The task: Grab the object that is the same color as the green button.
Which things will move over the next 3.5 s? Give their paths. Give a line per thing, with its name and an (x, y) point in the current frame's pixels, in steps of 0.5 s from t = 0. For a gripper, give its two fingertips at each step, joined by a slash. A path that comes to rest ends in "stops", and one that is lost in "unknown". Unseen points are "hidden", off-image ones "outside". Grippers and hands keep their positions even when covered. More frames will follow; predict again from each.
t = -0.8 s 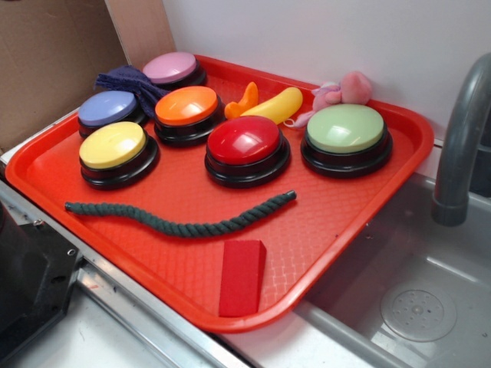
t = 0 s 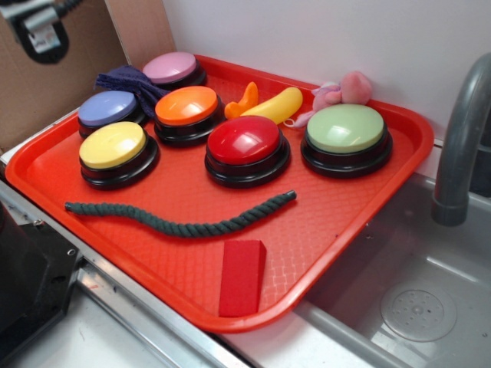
dark green rope: (181, 227) (181, 227) (181, 227) (182, 226) (178, 224) (169, 214) (144, 160) (88, 68)
robot's right gripper: (42, 37)/(62, 57) (117, 111)/(118, 146) (165, 177)/(172, 219) (189, 208)/(197, 253) (200, 215)/(208, 245) (182, 224)/(185, 240) (164, 163)/(171, 173) (96, 42)/(111, 46)

